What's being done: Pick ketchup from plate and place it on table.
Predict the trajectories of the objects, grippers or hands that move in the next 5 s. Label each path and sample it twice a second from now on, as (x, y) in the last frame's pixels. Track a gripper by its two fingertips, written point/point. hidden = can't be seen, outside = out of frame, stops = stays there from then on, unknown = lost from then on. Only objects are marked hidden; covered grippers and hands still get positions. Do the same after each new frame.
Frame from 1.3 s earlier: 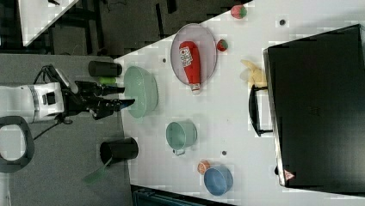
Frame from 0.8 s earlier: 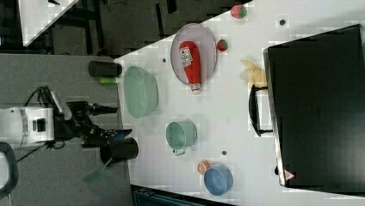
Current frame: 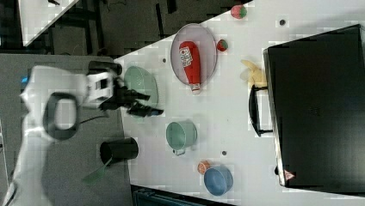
red ketchup bottle: (191, 64) (191, 64) (191, 64) (191, 64) (190, 61) (189, 58) (179, 59) (171, 66) (172, 78) (184, 91) (202, 105)
black robot gripper: (163, 112)/(150, 97) (176, 95)/(167, 89) (189, 81)/(182, 79) (199, 71)/(192, 70) (200, 67)/(192, 66) (201, 62)/(193, 61) (191, 63)/(184, 62) (184, 71)/(177, 70) (185, 86)/(178, 86) (195, 100)/(187, 99) (208, 112)/(200, 112)

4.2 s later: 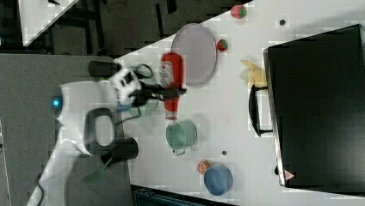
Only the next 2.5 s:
red ketchup bottle: (172, 82) (189, 96) (207, 110) (223, 122) stops
black robot gripper: (186, 91)/(179, 91) (199, 103)/(192, 103) (212, 116)/(205, 116) (218, 126)/(210, 124) (172, 120)/(160, 108) (135, 115)/(119, 94)

